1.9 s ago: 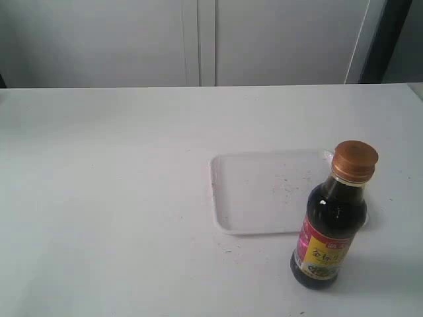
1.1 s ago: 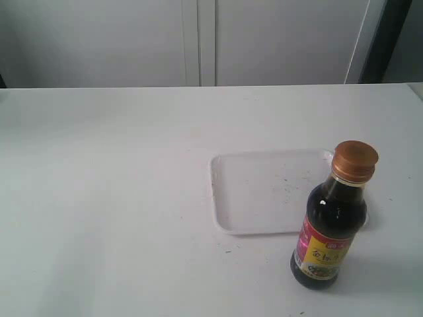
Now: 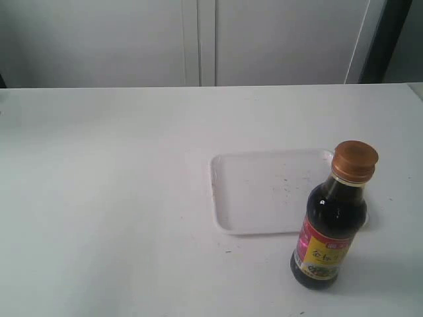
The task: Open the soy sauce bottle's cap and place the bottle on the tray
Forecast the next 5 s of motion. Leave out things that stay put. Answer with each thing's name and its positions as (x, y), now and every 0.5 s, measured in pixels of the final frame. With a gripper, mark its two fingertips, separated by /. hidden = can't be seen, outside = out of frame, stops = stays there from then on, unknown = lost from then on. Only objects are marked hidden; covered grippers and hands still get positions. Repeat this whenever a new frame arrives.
robot's left gripper: outside (36, 67)/(38, 68) (96, 94)/(98, 95) (140, 115)/(141, 116) (179, 156)/(181, 158) (220, 181)/(222, 185) (250, 181)/(275, 239) (292, 181)/(328, 258) (302, 179)/(343, 240) (317, 183)/(357, 240) (349, 187)/(391, 247)

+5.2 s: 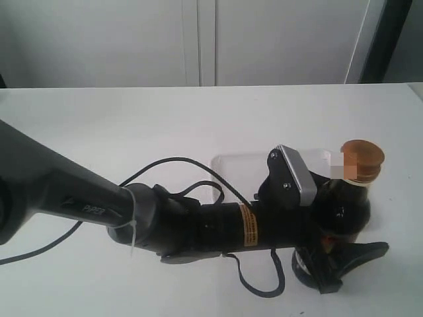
dark soy sauce bottle with orange flip cap: (336, 218) (344, 219) stops
robot's left gripper: (352, 189)/(393, 245) (360, 200)/(390, 244) stops
robot's right gripper: outside outside outside outside outside outside outside outside (418, 144)/(418, 144) (390, 142)/(390, 142) (407, 119)/(407, 119)

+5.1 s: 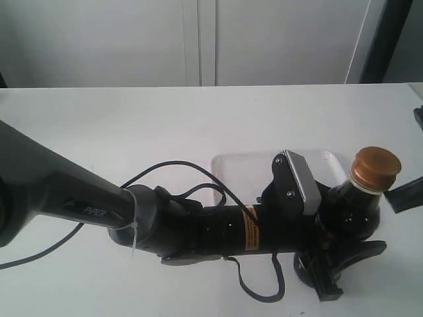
dark soy sauce bottle with orange flip cap: (344, 220) (345, 220) (346, 221) (342, 216) (344, 219) (345, 221) (347, 223) (347, 223) (342, 217) (336, 209) (337, 210)
robot's left gripper: (363, 201)/(391, 247) (363, 201)/(391, 248) (363, 201)/(392, 247) (362, 200)/(391, 245) (362, 200)/(390, 246) (364, 201)/(391, 249) (365, 202)/(392, 252) (365, 202)/(392, 252) (357, 192)/(388, 236) (351, 187)/(383, 227) (352, 187)/(384, 229)
robot's right gripper: (413, 114)/(413, 114) (409, 138)/(409, 138) (386, 156)/(386, 156) (389, 125)/(389, 125) (406, 149)/(406, 149) (393, 182)/(393, 182) (405, 166)/(405, 166) (397, 164)/(397, 164) (388, 156)/(388, 156) (372, 139)/(372, 139) (352, 136)/(352, 136)

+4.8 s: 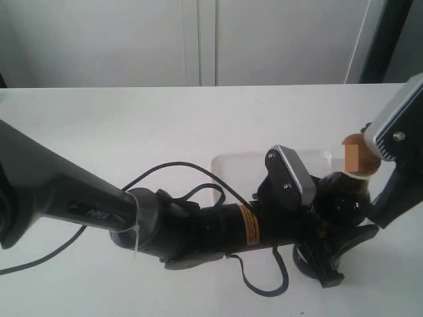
dark soy sauce bottle with orange flip cap: (336, 209) (338, 210) (337, 210) (336, 209) (335, 208) (334, 205) (331, 199) stops
robot's left gripper: (351, 187)/(383, 227) (352, 187)/(384, 229) (351, 186)/(383, 227) (351, 186)/(383, 227) (350, 185)/(382, 225) (348, 184)/(381, 222) (345, 181)/(378, 217) stops
robot's right gripper: (358, 136)/(358, 136) (367, 134)/(367, 134) (400, 146)/(400, 146) (384, 152)/(384, 152) (373, 144)/(373, 144) (368, 148)/(368, 148) (358, 137)/(358, 137) (354, 90)/(354, 90) (412, 114)/(412, 114) outside outside

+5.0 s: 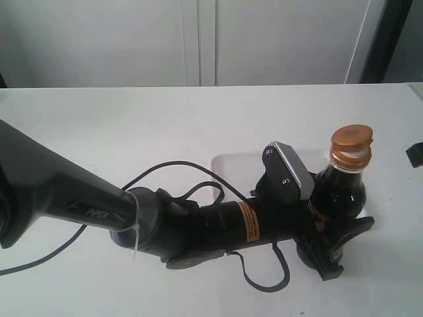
dark soy sauce bottle with orange flip cap: (334, 200) (334, 199) (317, 166) (299, 136) (279, 118) (264, 102) (271, 110) (273, 121) (274, 124) stops
robot's left gripper: (345, 183)/(378, 220) (343, 180)/(377, 218) (342, 159)/(377, 198) (297, 115)/(330, 142) (278, 96)/(310, 119) (269, 87)/(300, 108) (275, 93)/(306, 111) (276, 106)/(306, 121) (277, 107)/(307, 118) (285, 113)/(313, 129) (282, 104)/(321, 129)
robot's right gripper: outside outside (422, 160)/(422, 160) (417, 160)/(417, 160) (404, 167)/(404, 167) (398, 163)/(398, 163) (396, 161)/(396, 161) (396, 160)/(396, 160) stops

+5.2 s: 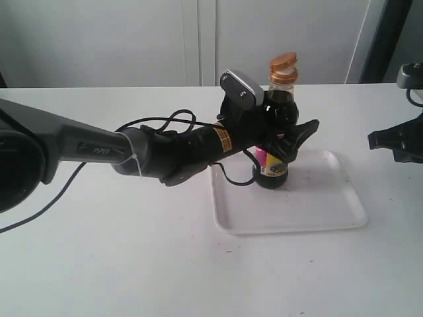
robot's left gripper: (283, 95)/(323, 120) (283, 65)/(326, 91) (284, 45)/(330, 70) (285, 9)/(336, 35) (296, 9)/(313, 20) (264, 9)/(267, 10) (172, 7)/(174, 8) (89, 45)/(92, 46) outside outside outside
robot's right gripper: (394, 157)/(394, 157) (393, 157)/(393, 157) (393, 157)/(393, 157) (393, 157)/(393, 157) (392, 157)/(393, 157) (392, 157)/(393, 157) (392, 157)/(393, 157) (392, 158)/(392, 158) (383, 133)/(383, 133) (405, 96)/(405, 96) outside

